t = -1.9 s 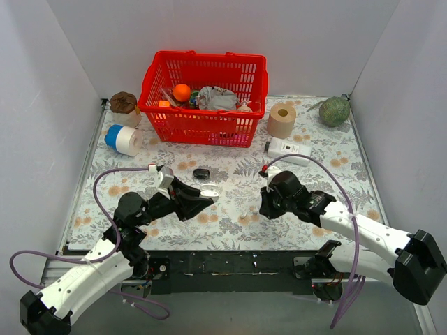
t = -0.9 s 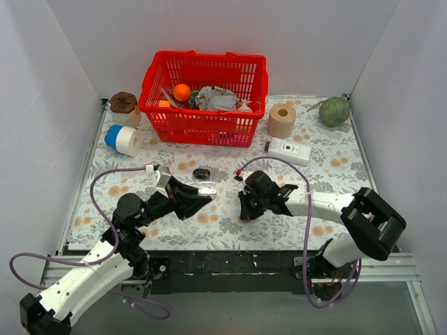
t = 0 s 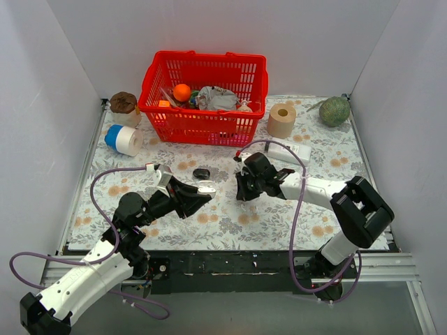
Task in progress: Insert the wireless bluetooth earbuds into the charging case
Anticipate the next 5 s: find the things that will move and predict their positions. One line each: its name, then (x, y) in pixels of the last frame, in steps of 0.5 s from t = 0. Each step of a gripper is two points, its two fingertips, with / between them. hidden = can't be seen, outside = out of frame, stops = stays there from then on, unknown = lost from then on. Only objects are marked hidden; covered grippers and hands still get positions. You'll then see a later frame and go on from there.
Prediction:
white charging case: (206, 188) (206, 188) (206, 188) (206, 188) (206, 188) (206, 189) (208, 179) (217, 161) (226, 142) (231, 141) (232, 141)
first white earbud: (243, 206) (243, 206) hidden hidden hidden hidden hidden (245, 156) (247, 142) (242, 135) (243, 135)
robot's left gripper: (208, 191)/(211, 196) (208, 191)/(211, 195) (208, 191)/(211, 195) (208, 192)/(211, 196) (208, 192)/(211, 196) (208, 192)/(211, 196) (208, 185)/(211, 189) (219, 165)/(222, 170) (228, 143)/(231, 148) (234, 144)/(236, 150) (236, 144)/(239, 152)
robot's right gripper: (237, 197)/(238, 197) (237, 200)/(248, 193) (236, 208)/(244, 202) (239, 209)/(244, 204) (239, 209)/(241, 207) (241, 206)/(241, 206) (239, 173)/(239, 173) (245, 154)/(245, 154) (249, 139)/(249, 139) (244, 133)/(244, 133) (241, 135)/(241, 135)

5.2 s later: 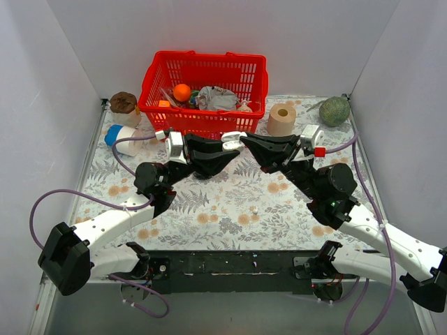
robot's right gripper: (244, 134)/(244, 134) (245, 134)/(245, 134) (245, 134)/(245, 134) (244, 134)/(244, 134) (240, 138)/(246, 132) (239, 143)/(255, 127) (266, 120)/(266, 120) (248, 136)/(248, 136) (248, 138)/(248, 138) (245, 141)/(245, 141) (244, 143)/(244, 143)

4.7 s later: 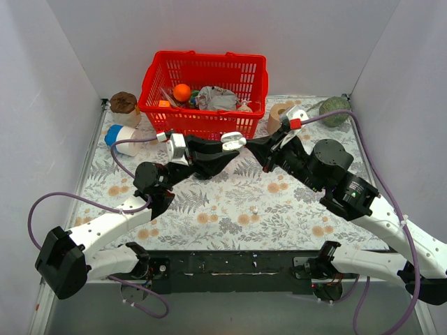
robot's right gripper: (244, 142)/(244, 142) (249, 141)/(249, 141) (248, 139)/(248, 139) (245, 139)/(245, 139) (244, 143)/(265, 127) (224, 154)/(243, 140) (224, 154)/(243, 141) (227, 155)/(245, 142) (226, 155)/(244, 142) stops

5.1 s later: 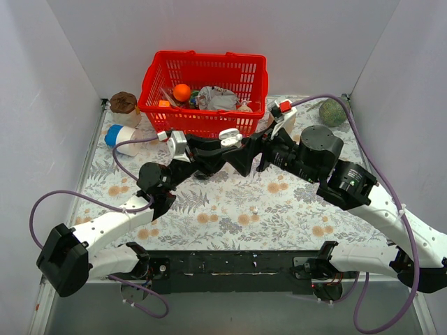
white charging case: (230, 137) (232, 140) (231, 141) (230, 143) (228, 146) (220, 154) (212, 162) (199, 177) (200, 182) stops
first white earbud: (239, 137) (240, 140) (240, 142) (238, 143) (235, 147) (227, 156) (219, 164) (205, 179) (206, 184) stops
robot's left gripper: (234, 141)/(237, 147) (236, 143)/(240, 149) (234, 144)/(238, 150) (233, 145)/(236, 152) (233, 147)/(236, 154) (233, 150)/(236, 156) (220, 160)/(224, 166) (203, 179)/(206, 185) (203, 184)/(206, 190) stops
robot's right gripper: (223, 154)/(240, 141) (219, 157)/(235, 143) (236, 145)/(248, 137) (243, 144)/(258, 136) (240, 144)/(256, 136) (234, 146)/(250, 137) (254, 157)/(274, 149) (269, 214)/(269, 214) (261, 220)/(263, 219) (258, 214)/(258, 214) (248, 204)/(248, 204)

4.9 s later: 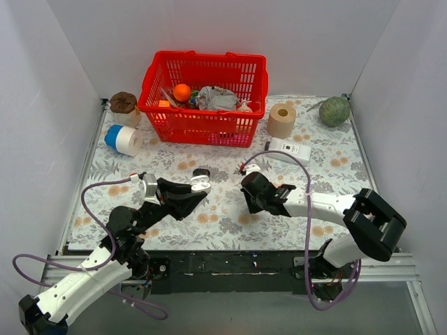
robot's right gripper: (249, 205)/(249, 205) (244, 191)/(252, 188) (245, 201)/(254, 196) (247, 204)/(253, 200) (250, 205)/(252, 204) (242, 207)/(250, 205) (251, 202)/(252, 201) (253, 206)/(253, 206) (247, 211)/(247, 211) (247, 207)/(253, 205) (238, 204)/(250, 199)

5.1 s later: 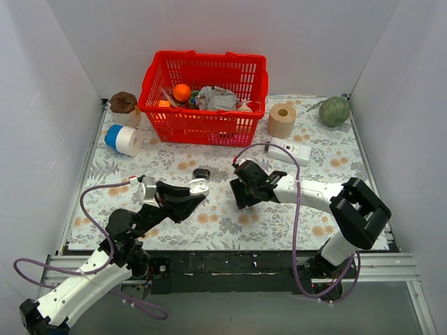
white charging case: (199, 188) (199, 188) (199, 188) (198, 188) (197, 188) (197, 189) (197, 189) (198, 187) (212, 167) (229, 150) (233, 147)
first white earbud: (205, 189) (205, 189) (205, 189) (204, 189) (203, 189) (203, 189) (203, 190) (203, 187) (218, 168) (233, 154) hidden
second white earbud: (250, 211) (250, 211) (250, 211) (250, 211) hidden hidden hidden hidden (245, 157) (238, 151) (230, 150)
robot's left gripper: (201, 189)/(204, 194) (201, 189)/(204, 194) (201, 189)/(204, 194) (201, 189)/(204, 194) (200, 189)/(203, 195) (199, 190)/(202, 195) (199, 190)/(202, 196) (200, 189)/(203, 194) (213, 171)/(217, 176) (232, 153)/(236, 158) (237, 150)/(240, 157)
robot's right gripper: (238, 205)/(250, 200) (240, 206)/(248, 202) (239, 207)/(246, 205) (237, 208)/(247, 205) (239, 207)/(248, 205) (239, 209)/(248, 207) (243, 208)/(246, 207) (246, 203)/(249, 203) (244, 158)/(247, 156) (238, 150)/(241, 147) (229, 149)/(231, 146)

